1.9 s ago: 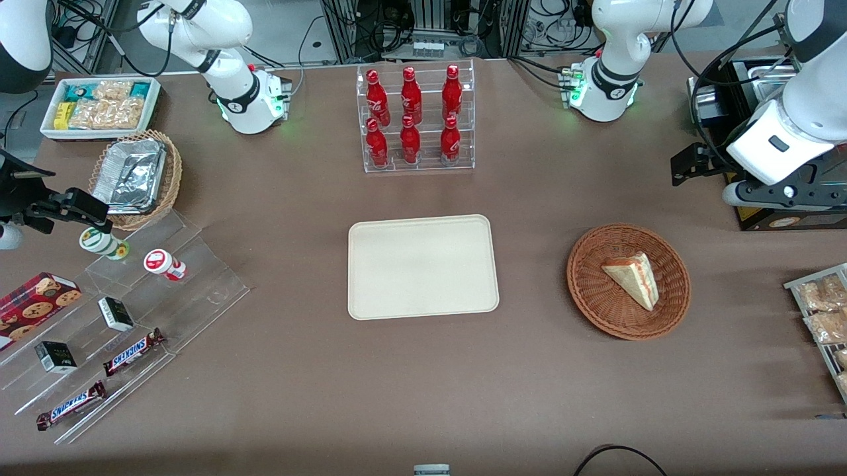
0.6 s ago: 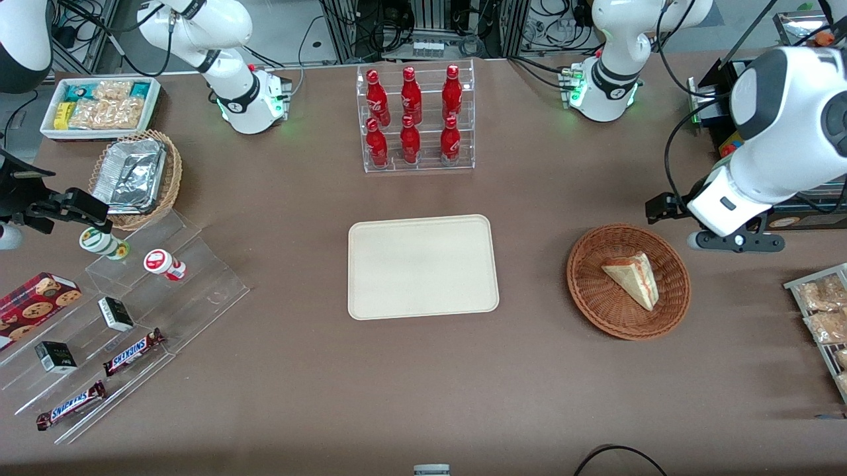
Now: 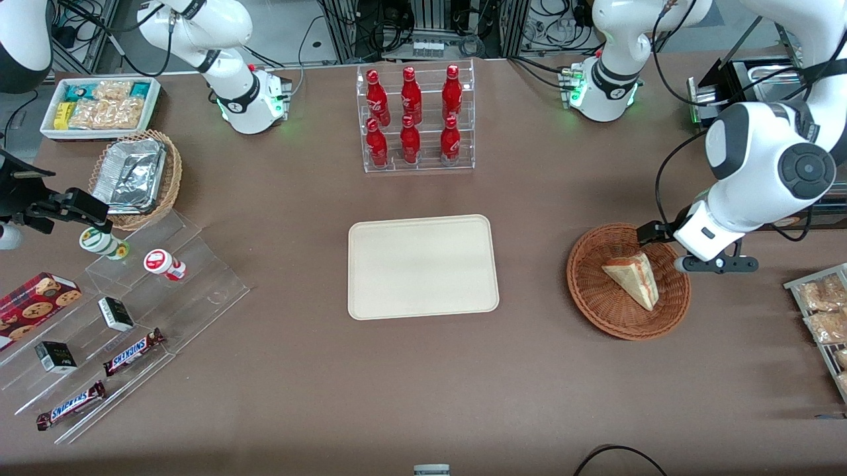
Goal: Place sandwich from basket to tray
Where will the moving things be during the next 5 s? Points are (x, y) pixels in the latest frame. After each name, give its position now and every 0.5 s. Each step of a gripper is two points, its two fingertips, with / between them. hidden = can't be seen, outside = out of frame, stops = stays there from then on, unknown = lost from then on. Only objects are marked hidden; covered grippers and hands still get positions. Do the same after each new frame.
triangular sandwich: (635, 278) (635, 278) (635, 278) (635, 278) (635, 278) (635, 278) (636, 277) (638, 275) (588, 270) (529, 270) (467, 271)
gripper: (642, 243)/(684, 243) (635, 256)/(674, 253) (636, 267)/(667, 250) (634, 269)/(661, 247) (629, 274)/(654, 252) (623, 278)/(647, 257) (625, 275)/(639, 263) (635, 267)/(640, 262) (585, 256)/(590, 254) (522, 250)/(528, 249) (465, 253)/(471, 253)

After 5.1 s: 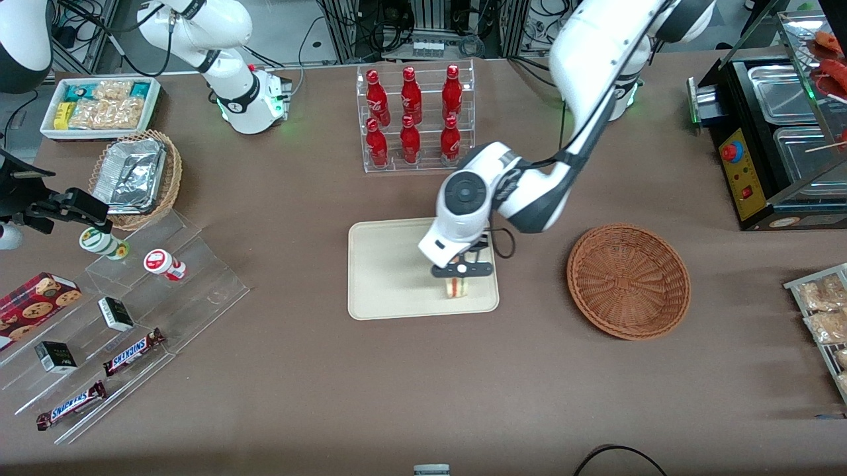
triangular sandwich: (455, 271) (433, 276) (425, 272) (424, 267) stops
gripper: (455, 253)/(460, 253) (429, 261)/(434, 260) (419, 254)/(425, 253) (418, 251)/(424, 250) (416, 253)/(428, 250) (401, 256)/(436, 250) (399, 250)/(436, 243) (414, 253)/(453, 246) (476, 257)/(517, 243) (540, 250)/(585, 242) (592, 235)/(639, 232)

